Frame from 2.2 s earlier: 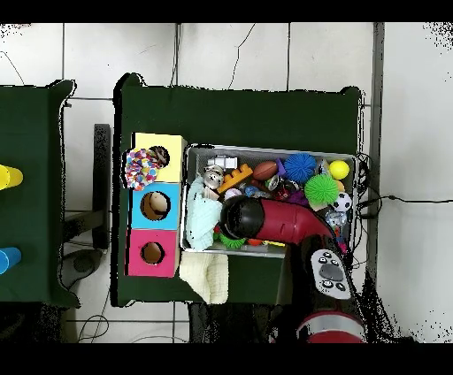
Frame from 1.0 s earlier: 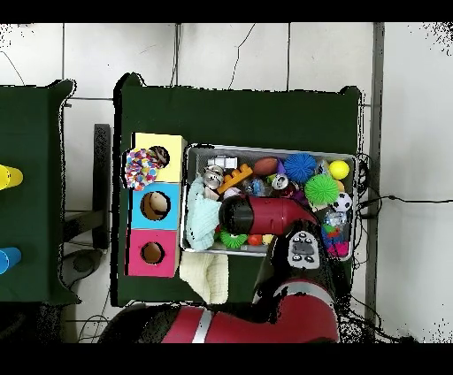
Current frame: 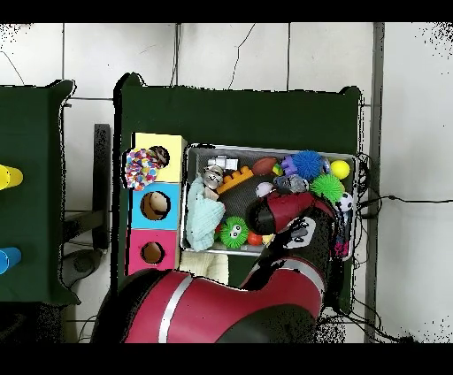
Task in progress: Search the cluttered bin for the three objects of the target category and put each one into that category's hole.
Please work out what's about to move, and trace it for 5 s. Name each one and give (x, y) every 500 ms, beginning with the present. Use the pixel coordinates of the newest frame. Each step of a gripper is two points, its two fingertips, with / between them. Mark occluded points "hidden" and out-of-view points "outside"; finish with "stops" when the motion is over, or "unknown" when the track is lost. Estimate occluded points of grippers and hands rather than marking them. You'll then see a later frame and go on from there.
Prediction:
white ball: (265, 191) (265, 191) (265, 193) (262, 206) (260, 208) hidden hidden (245, 226) (250, 230) (245, 211) (242, 190)
gripper: (291, 189)/(303, 192) (292, 188)/(304, 192) (293, 188)/(303, 195) (284, 185)/(293, 193) (277, 186)/(285, 195) (252, 205)/(261, 213) (242, 218)/(251, 226) (261, 223)/(270, 232) (263, 235)/(273, 244) (261, 241)/(271, 251) (261, 234)/(271, 244)

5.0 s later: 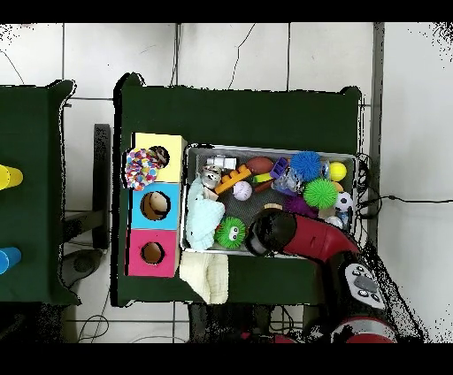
gripper: (261, 234)/(271, 244) (267, 223)/(276, 232) (269, 221)/(279, 230) (269, 226)/(279, 234) (271, 223)/(281, 231) (281, 222)/(291, 231) (295, 219)/(304, 228) (291, 221)/(301, 231) (288, 220)/(297, 228) (289, 224)/(289, 224) (288, 225)/(288, 225)

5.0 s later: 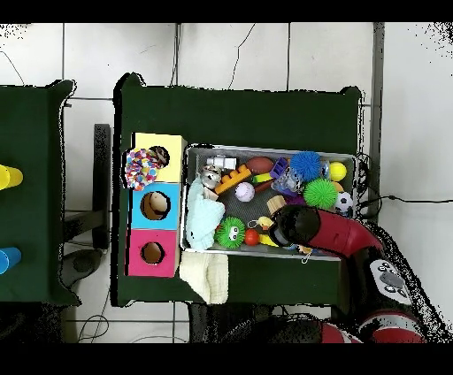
gripper: (288, 225)/(288, 225) (287, 232)/(287, 232) (282, 224)/(282, 224) (257, 215)/(257, 215) (220, 209)/(220, 209) (198, 204)/(198, 204) (202, 184)/(202, 184) (185, 172)/(185, 172) (177, 164)/(177, 164) (167, 148)/(167, 148) (159, 150)/(159, 150)

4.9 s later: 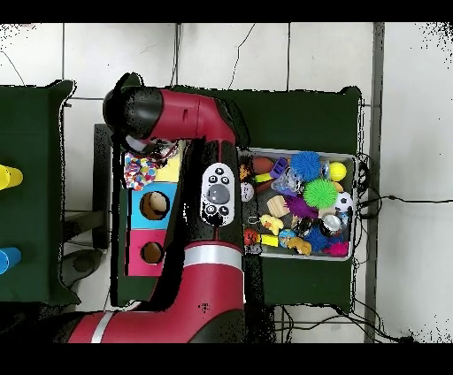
small patterned plush toy: (159, 154) hidden hidden hidden hidden hidden (168, 151) (167, 153) stops
gripper: (159, 149)/(159, 149) (157, 165)/(157, 165) (156, 177)/(156, 177) (158, 177)/(158, 177) (162, 184)/(162, 184) (171, 177)/(171, 177) (195, 160)/(195, 160) (200, 157)/(200, 157) (170, 154)/(170, 154) (174, 139)/(174, 139) (182, 141)/(182, 141)

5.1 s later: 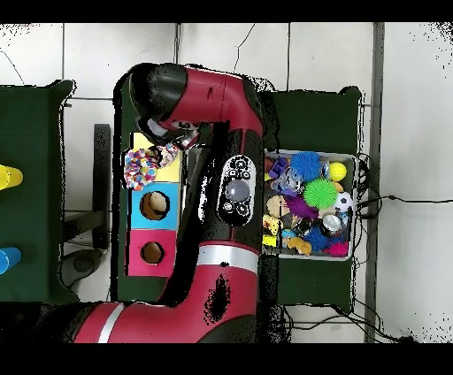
gripper: (182, 141)/(182, 141) (179, 138)/(179, 138) (178, 137)/(178, 137) (176, 137)/(176, 137) (178, 132)/(178, 132) (181, 137)/(181, 137) (180, 140)/(180, 140) (175, 138)/(187, 147) (176, 139)/(187, 148) (175, 145)/(186, 155) (167, 145)/(178, 155)

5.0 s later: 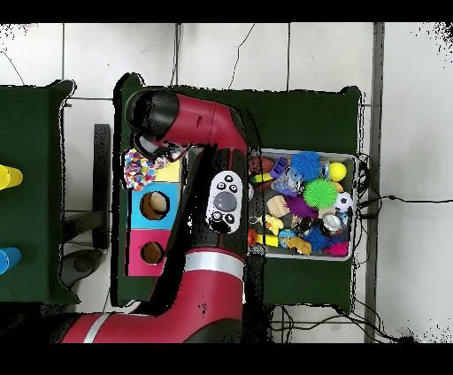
gripper: (166, 145)/(177, 155) (164, 146)/(175, 156) (164, 146)/(175, 156) (164, 146)/(174, 156) (162, 146)/(173, 156) (161, 146)/(172, 156) (161, 146)/(172, 156) (166, 153)/(166, 153) (162, 156)/(162, 156) (166, 157)/(166, 157) (167, 158)/(167, 158)

